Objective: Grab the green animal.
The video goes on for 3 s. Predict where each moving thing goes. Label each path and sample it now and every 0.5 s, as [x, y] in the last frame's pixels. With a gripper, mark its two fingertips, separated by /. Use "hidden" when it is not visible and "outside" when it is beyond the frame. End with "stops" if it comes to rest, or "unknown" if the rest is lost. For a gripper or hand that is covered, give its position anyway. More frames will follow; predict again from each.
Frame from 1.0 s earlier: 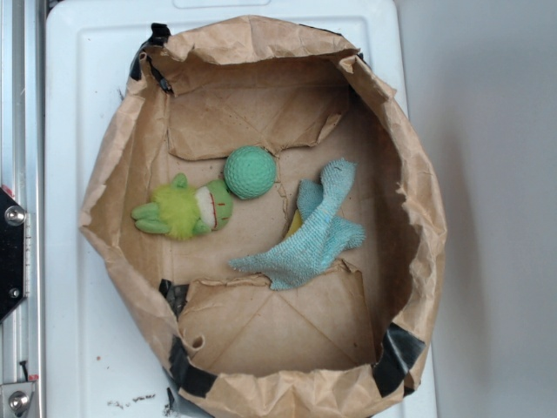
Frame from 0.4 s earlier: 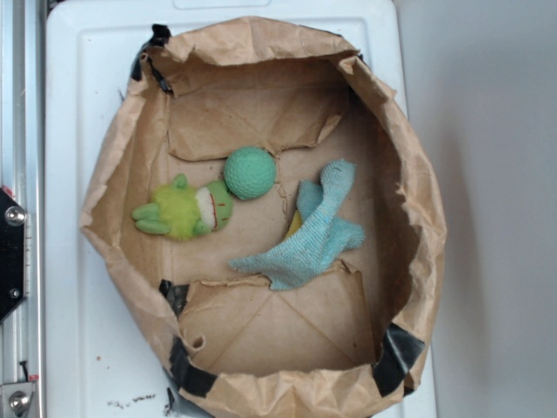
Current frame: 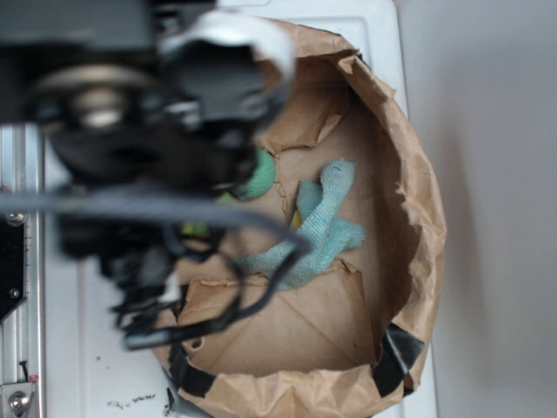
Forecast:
green plush frog: [184, 209] [184, 209] [184, 209] [184, 211] [184, 212] [186, 207] [191, 198]
robot's right gripper: [171, 108]/[184, 225] [243, 83]/[239, 183] [257, 127]/[248, 213] [265, 133]/[255, 209] [262, 162]/[252, 233] [258, 163]/[256, 218] [262, 129]/[262, 186]

